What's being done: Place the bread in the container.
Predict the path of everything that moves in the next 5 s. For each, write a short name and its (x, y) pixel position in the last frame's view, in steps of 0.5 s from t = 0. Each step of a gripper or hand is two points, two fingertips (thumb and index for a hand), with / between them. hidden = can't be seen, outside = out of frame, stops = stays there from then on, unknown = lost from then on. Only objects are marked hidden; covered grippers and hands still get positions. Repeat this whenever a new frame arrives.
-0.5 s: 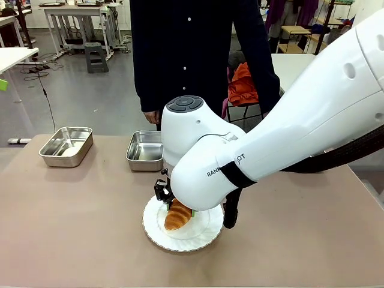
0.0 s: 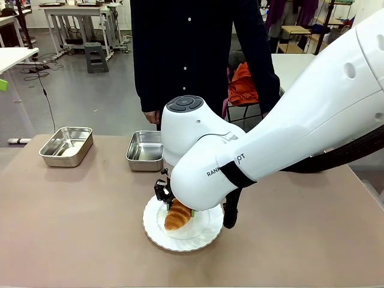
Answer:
golden croissant bread: (179, 213) (179, 210) (179, 206) (212, 167) (244, 136) (260, 132) (270, 129) (286, 130) (302, 132) (304, 136) (301, 139)
robot's right gripper: (191, 216)/(170, 210) (190, 216)/(171, 211) (189, 214)/(173, 210) (208, 163)/(191, 160) (257, 133)/(241, 135) (261, 133)/(246, 137) (284, 125)/(271, 129) (309, 125)/(300, 130) (307, 132)/(299, 137) (310, 136)/(302, 141) (310, 136)/(297, 142)

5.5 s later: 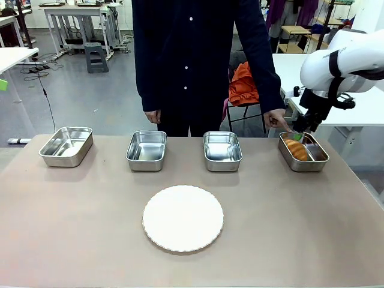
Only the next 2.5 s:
human hand on the right: (274, 124)/(292, 132) (263, 124)/(277, 131) (252, 125)/(261, 129) (237, 122)/(242, 125) (223, 120)/(225, 123) (221, 119)/(223, 122)
robot's right gripper: (312, 132)/(297, 139) (312, 132)/(296, 139) (312, 132)/(296, 139) (318, 119)/(298, 125) (316, 131)/(290, 135) (313, 140)/(286, 145)

